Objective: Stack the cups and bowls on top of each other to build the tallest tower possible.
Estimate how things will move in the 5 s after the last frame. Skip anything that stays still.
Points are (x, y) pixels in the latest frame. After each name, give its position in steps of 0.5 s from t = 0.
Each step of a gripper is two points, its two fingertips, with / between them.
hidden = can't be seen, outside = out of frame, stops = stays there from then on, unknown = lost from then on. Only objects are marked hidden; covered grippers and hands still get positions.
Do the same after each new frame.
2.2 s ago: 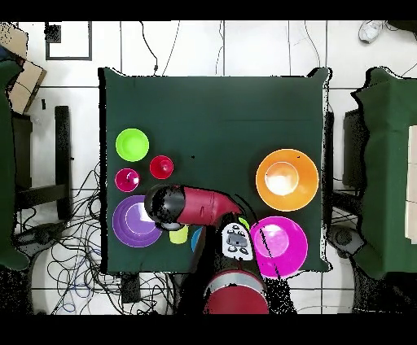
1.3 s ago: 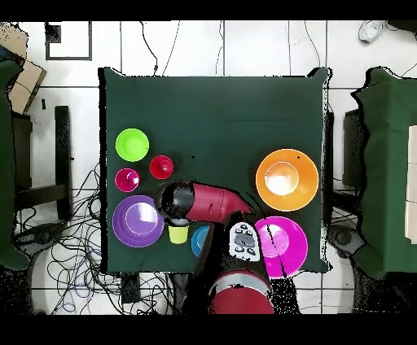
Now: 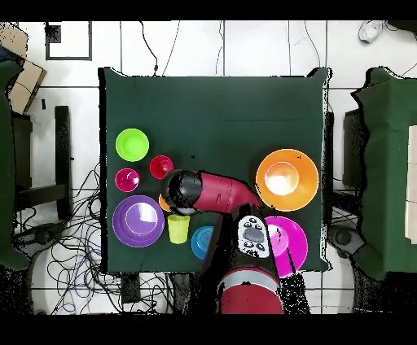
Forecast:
gripper: (188, 193)/(201, 195) (189, 197)/(201, 199) (188, 197)/(200, 199) (188, 197)/(201, 198) (189, 194)/(201, 196) (191, 188)/(204, 189) (196, 183)/(208, 184) (199, 184)/(211, 185) (198, 186)/(210, 187) (196, 187)/(208, 188) (189, 188)/(201, 190)

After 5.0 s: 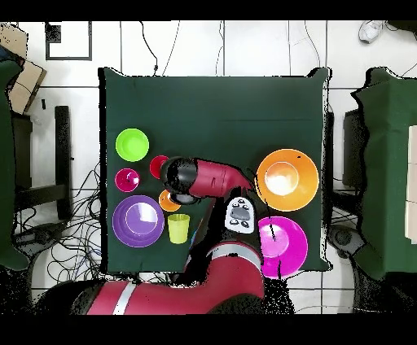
gripper: (189, 188)/(201, 190) (179, 189)/(191, 191) (170, 189)/(182, 191) (162, 187)/(174, 190) (154, 183)/(166, 185) (143, 175)/(156, 177) (145, 165)/(157, 167) (158, 155)/(170, 158) (165, 153)/(177, 156) (169, 149)/(181, 152) (175, 144)/(188, 148)

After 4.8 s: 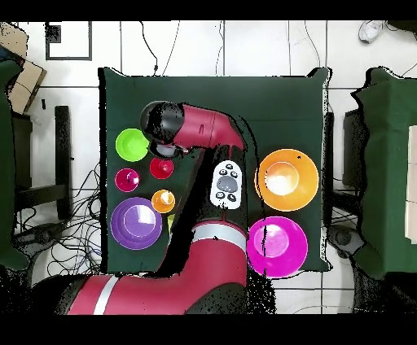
gripper: (173, 145)/(185, 149) (177, 144)/(190, 148) (177, 144)/(190, 148) (177, 145)/(190, 149) (178, 146)/(190, 150) (177, 147)/(190, 151) (176, 154)/(189, 157) (176, 159)/(188, 163) (174, 165)/(187, 169) (172, 176)/(185, 180) (172, 185)/(185, 189)

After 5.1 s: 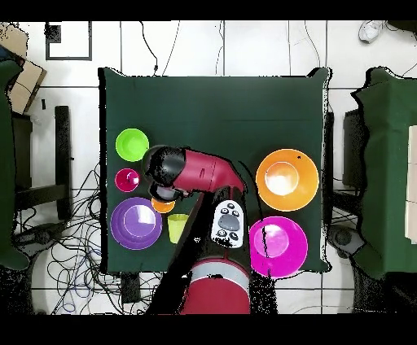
gripper: (172, 187)/(185, 192) (172, 194)/(185, 198) (172, 200)/(184, 204) (171, 205)/(183, 210) (171, 207)/(183, 211) (170, 207)/(183, 211) (171, 207)/(183, 211) (171, 205)/(183, 209) (171, 200)/(183, 204) stops

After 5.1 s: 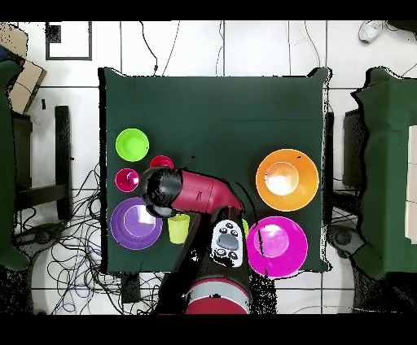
gripper: (171, 198)/(183, 202) (171, 198)/(183, 202) (172, 195)/(184, 199) (172, 192)/(185, 196) (172, 192)/(185, 196) (173, 191)/(185, 196) (173, 188)/(186, 192) stops

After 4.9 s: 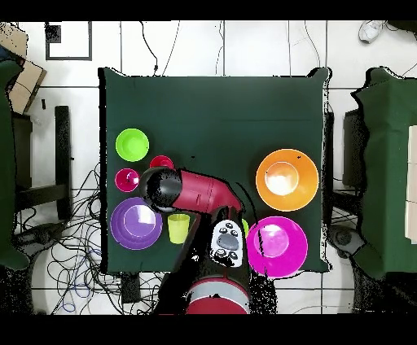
gripper: (174, 187)/(186, 191) (174, 186)/(186, 191) (175, 188)/(187, 192) (175, 189)/(187, 193) (175, 189)/(187, 193) (176, 185)/(187, 189) (176, 184)/(187, 188) (174, 184)/(186, 188) (173, 190)/(185, 193) (173, 196)/(185, 200) (173, 194)/(185, 198)

